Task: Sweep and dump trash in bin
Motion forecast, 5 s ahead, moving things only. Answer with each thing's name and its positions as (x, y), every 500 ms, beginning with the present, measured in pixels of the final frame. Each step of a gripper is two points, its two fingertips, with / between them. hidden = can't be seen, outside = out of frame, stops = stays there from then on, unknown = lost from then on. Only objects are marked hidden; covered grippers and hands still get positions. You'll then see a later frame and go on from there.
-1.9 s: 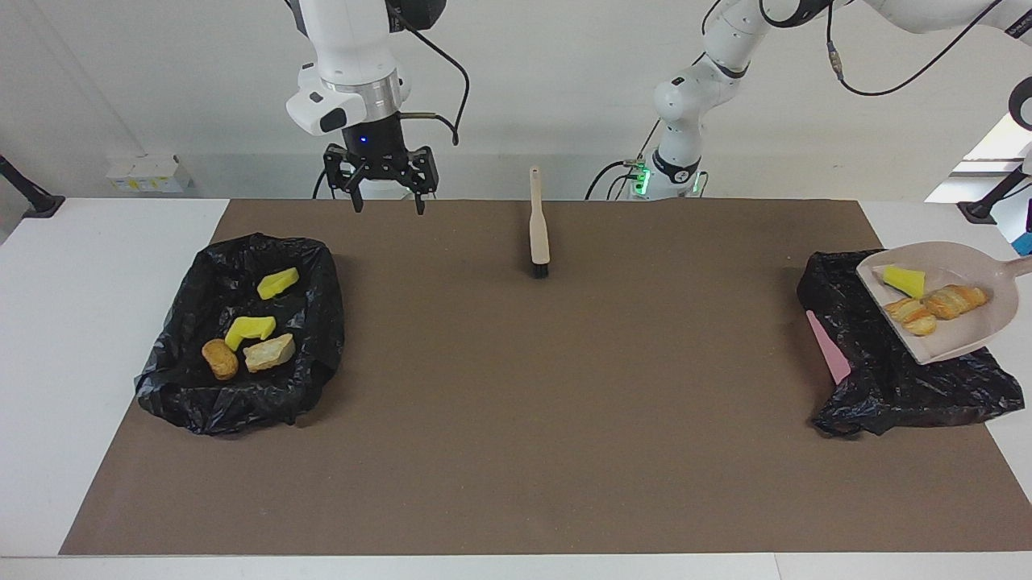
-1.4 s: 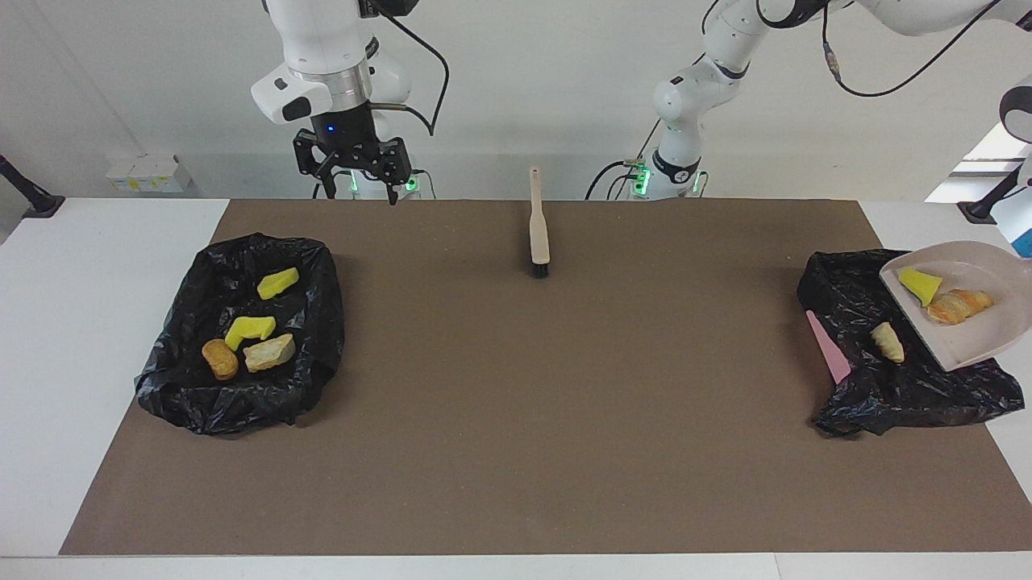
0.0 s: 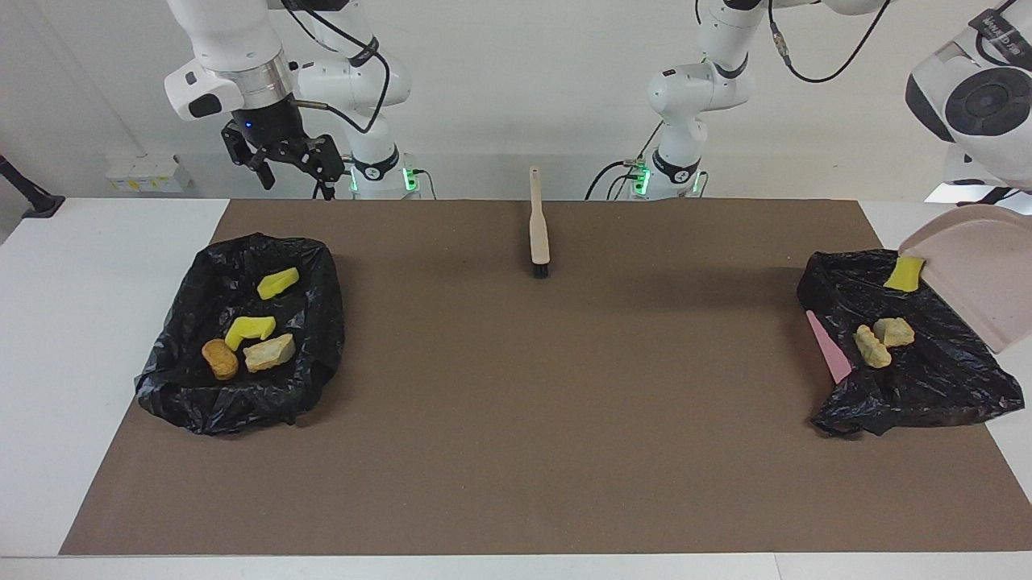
pale pink dustpan: (977, 274) (945, 283) (959, 281) (955, 284) (957, 272) (920, 285) (941, 302) (968, 286) (990, 265) (986, 272) (986, 292)
yellow sponge piece: (905, 274) (863, 288) (880, 286) (877, 284) (881, 266) (840, 277) (861, 296) (893, 283) (924, 268) (916, 276) (912, 290)
robot's left gripper: outside (1016, 197)/outside outside (1025, 218)/outside outside (1008, 219)/(1020, 231) (1028, 237)/outside outside outside outside outside

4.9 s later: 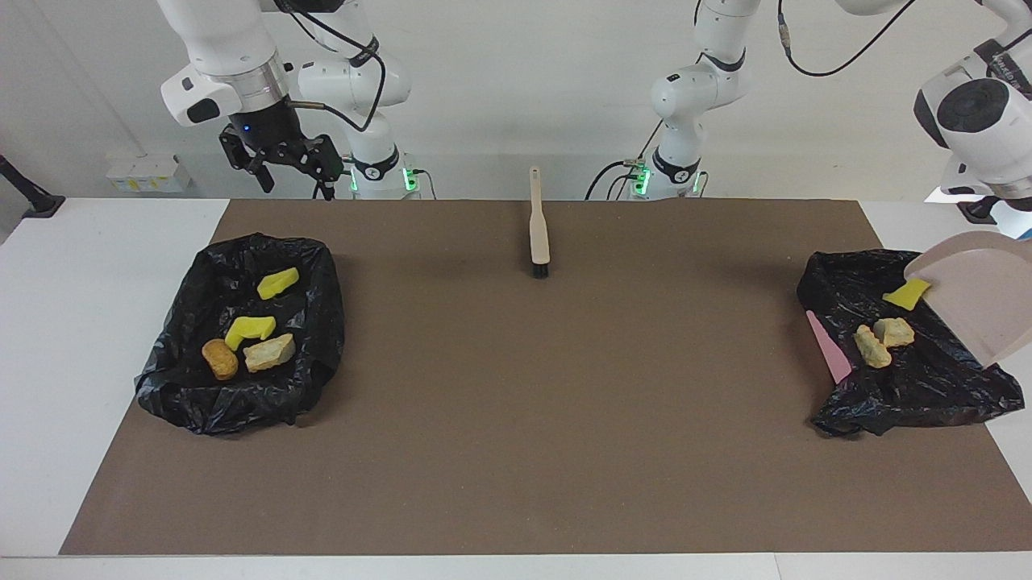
pale pink dustpan: (982, 295) (1014, 274) (990, 265) (928, 280) (901, 291) (846, 303) (773, 310) (716, 319) (664, 338) (607, 365) (573, 375)
yellow sponge piece: (906, 293) (954, 269) (961, 274) hidden hidden hidden hidden hidden hidden hidden hidden
robot's left gripper: outside outside outside (1002, 204)/(1016, 216) (963, 221)/(977, 233) (920, 235)/(933, 247) (835, 252)/(847, 264) (764, 252)/(779, 261) (694, 259)/(709, 264) (606, 303)/(621, 305) (556, 313)/(570, 312)

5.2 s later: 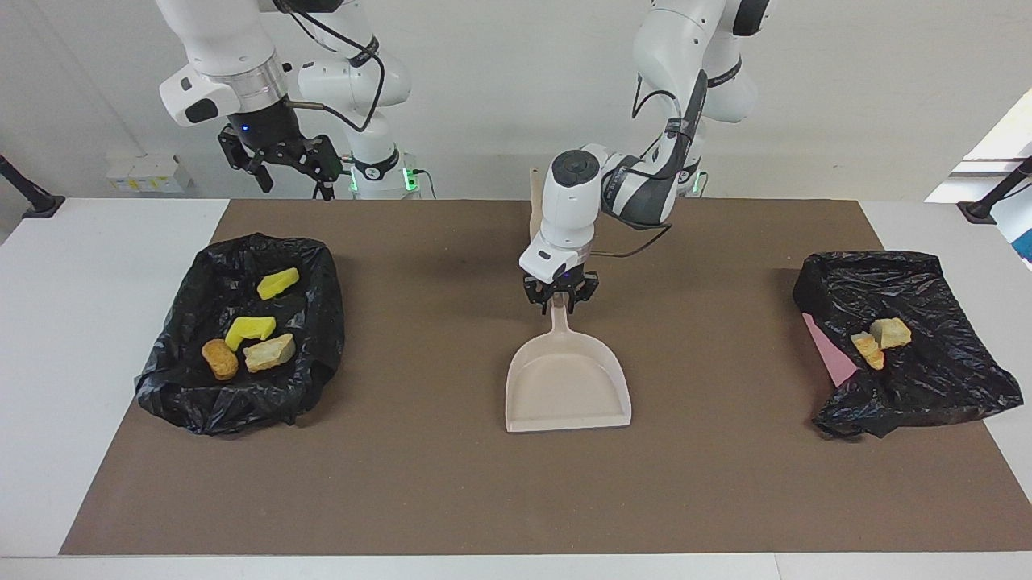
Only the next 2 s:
robot's left gripper: (545, 313)/(568, 312) (588, 325)/(635, 322) (682, 325)/(732, 324) (754, 286)/(808, 290) (780, 238)/(836, 242)

